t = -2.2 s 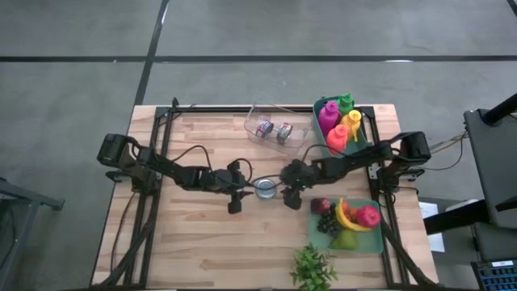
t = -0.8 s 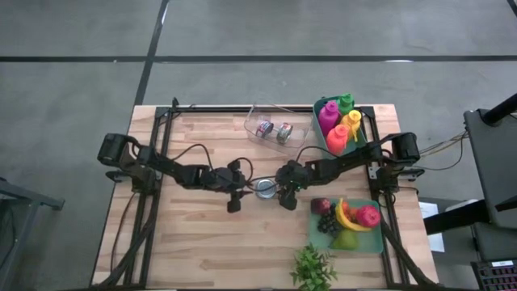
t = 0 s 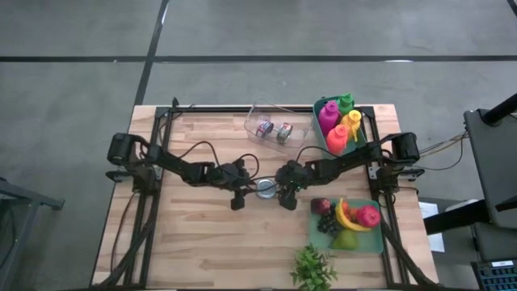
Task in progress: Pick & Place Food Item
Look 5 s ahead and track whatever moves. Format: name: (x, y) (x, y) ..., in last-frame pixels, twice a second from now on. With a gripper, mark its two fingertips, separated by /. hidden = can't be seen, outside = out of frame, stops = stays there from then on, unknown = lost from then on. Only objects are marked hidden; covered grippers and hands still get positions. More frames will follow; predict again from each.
robot's right gripper: (276, 193)/(278, 186) (276, 193)/(277, 186) (275, 193)/(276, 186) (274, 192)/(275, 185) (280, 184)/(282, 177) (281, 202)/(280, 194) (281, 191)/(281, 183) (283, 191)/(284, 184) (285, 191)/(285, 183) (286, 189)/(286, 185) (288, 183)/(288, 182)

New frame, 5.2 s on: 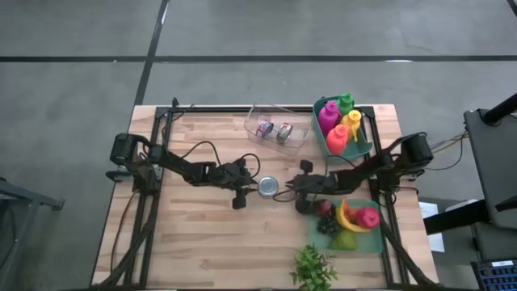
robot's right gripper: (286, 185)/(286, 184) (280, 188)/(280, 186) (278, 184)/(278, 182) (279, 186)/(279, 184) (280, 185)/(280, 184) (277, 186)/(277, 185) (275, 189)/(275, 187) (276, 190)/(276, 188) (276, 192)/(276, 190) (276, 192)/(276, 190) (264, 192)/(264, 190)

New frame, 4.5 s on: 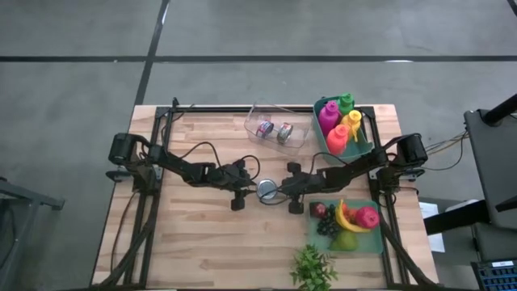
light blue tuna can: (267, 189) (261, 192) (240, 218) (238, 218) (243, 219) (247, 220) stops
robot's left gripper: (256, 184)/(256, 191) (256, 182)/(256, 188) (255, 183)/(255, 189) (254, 181)/(255, 188) (255, 173)/(256, 179) (238, 159)/(239, 167) (227, 203)/(226, 211) (233, 205)/(232, 213) (240, 200)/(241, 208) (240, 199)/(241, 207) (240, 195)/(241, 202)
robot's right gripper: (276, 192)/(276, 190) (264, 192)/(264, 190) (262, 190)/(262, 188) (262, 189)/(262, 188) (261, 189)/(261, 187) (281, 173)/(282, 171) (312, 161)/(312, 159) stops

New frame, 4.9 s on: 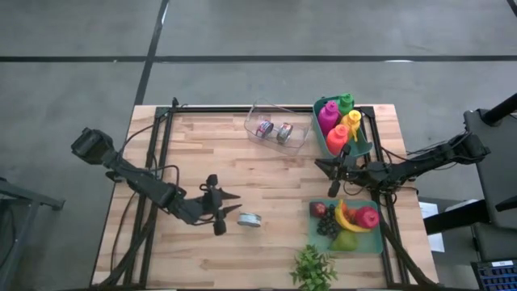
light blue tuna can: (250, 220) (250, 220) (250, 220) (250, 220) (251, 217) (252, 208) (254, 203) (273, 147) (274, 140) (275, 134) (275, 129)
robot's left gripper: (240, 198)/(242, 205) (240, 195)/(243, 205) (242, 197)/(244, 217) (244, 203)/(245, 223) (245, 202)/(247, 221) (248, 204)/(249, 212) (251, 200)/(252, 207) (267, 146)/(271, 152) (267, 115)/(273, 120) (271, 119)/(277, 123) (270, 125)/(276, 129)

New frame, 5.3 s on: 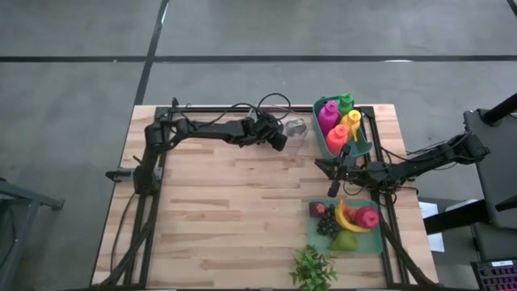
robot's left gripper: (269, 129)/(275, 132) (268, 130)/(274, 133) (266, 129)/(278, 136) (273, 124)/(284, 134) (282, 141)/(287, 151) (288, 188)/(288, 189) (277, 197)/(277, 197) (231, 207)/(231, 207) (205, 194)/(205, 194) (200, 193)/(200, 193) (197, 191)/(197, 191)

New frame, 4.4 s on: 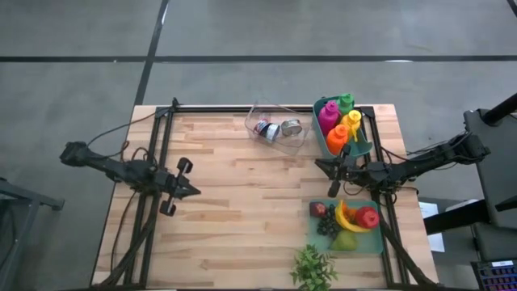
robot's right gripper: (315, 162)/(315, 160) (315, 162)/(315, 160) (315, 162)/(315, 160) (315, 162)/(315, 160) (314, 168)/(314, 166) (317, 168)/(317, 167) (321, 168)/(322, 167) (329, 170)/(329, 168) (329, 163)/(329, 162) stops

